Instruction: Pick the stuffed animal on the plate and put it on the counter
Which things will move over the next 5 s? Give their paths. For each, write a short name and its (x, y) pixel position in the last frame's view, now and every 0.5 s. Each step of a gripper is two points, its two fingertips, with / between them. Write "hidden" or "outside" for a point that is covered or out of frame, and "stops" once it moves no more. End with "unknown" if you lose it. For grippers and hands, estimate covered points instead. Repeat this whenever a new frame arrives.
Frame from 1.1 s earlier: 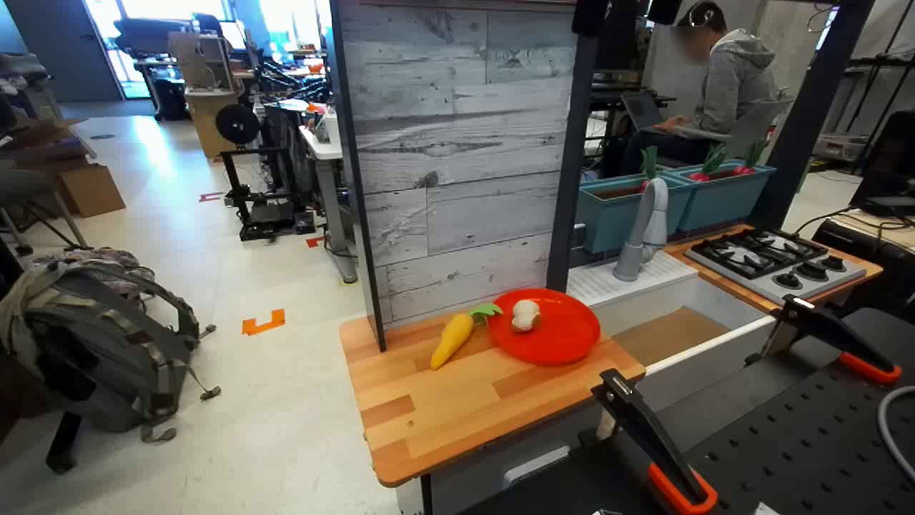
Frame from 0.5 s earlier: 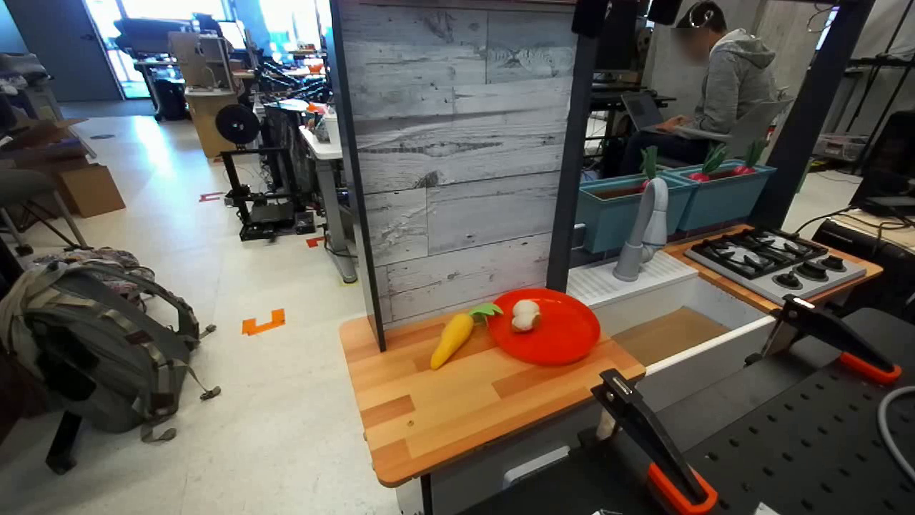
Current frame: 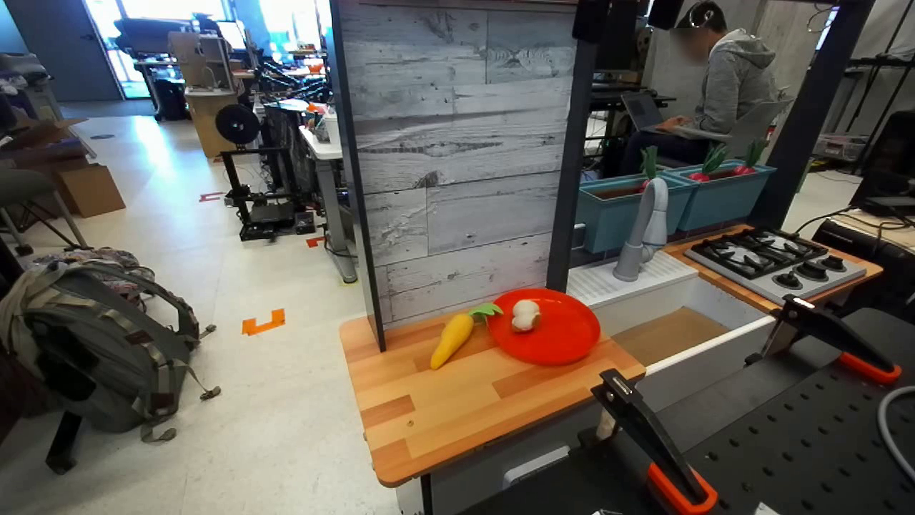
small white stuffed animal: (525, 315) (525, 315) (525, 315) (525, 315) (525, 315) (524, 315) (522, 316) (519, 315) (527, 303) (521, 301) (481, 336)
gripper: (657, 26)/(590, 40) (624, 119)/(564, 136) (594, 210)/(544, 228) (569, 268)/(524, 284) (549, 303)/(505, 316) (547, 309)/(503, 320) (533, 318)/(506, 324) (522, 321)/(514, 323) (536, 306)/(528, 307) (529, 301)/(522, 304) (486, 336)/(479, 342)

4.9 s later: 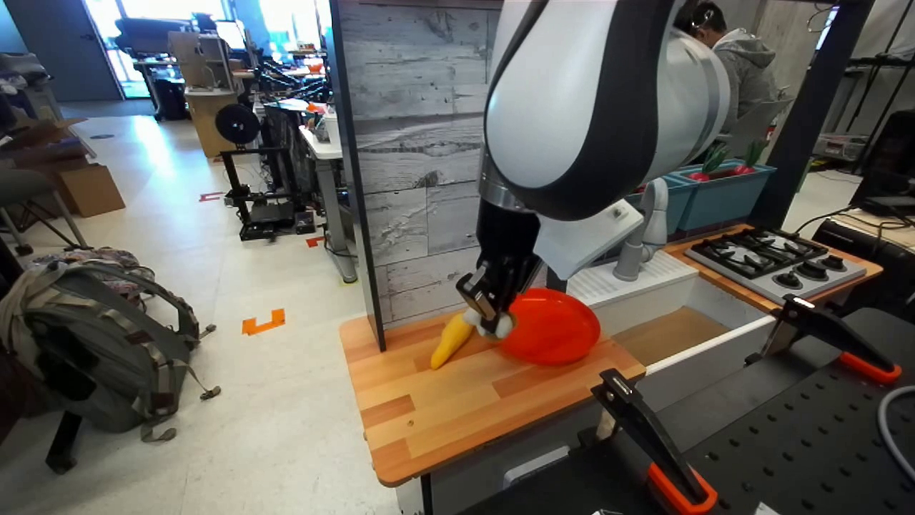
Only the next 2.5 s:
small white stuffed animal: (490, 322) (457, 374) (439, 398) stops
gripper: (496, 323)/(489, 328) (466, 373)/(460, 381) (446, 396)/(440, 404) (448, 379)/(423, 411) (447, 344)/(409, 388) unknown

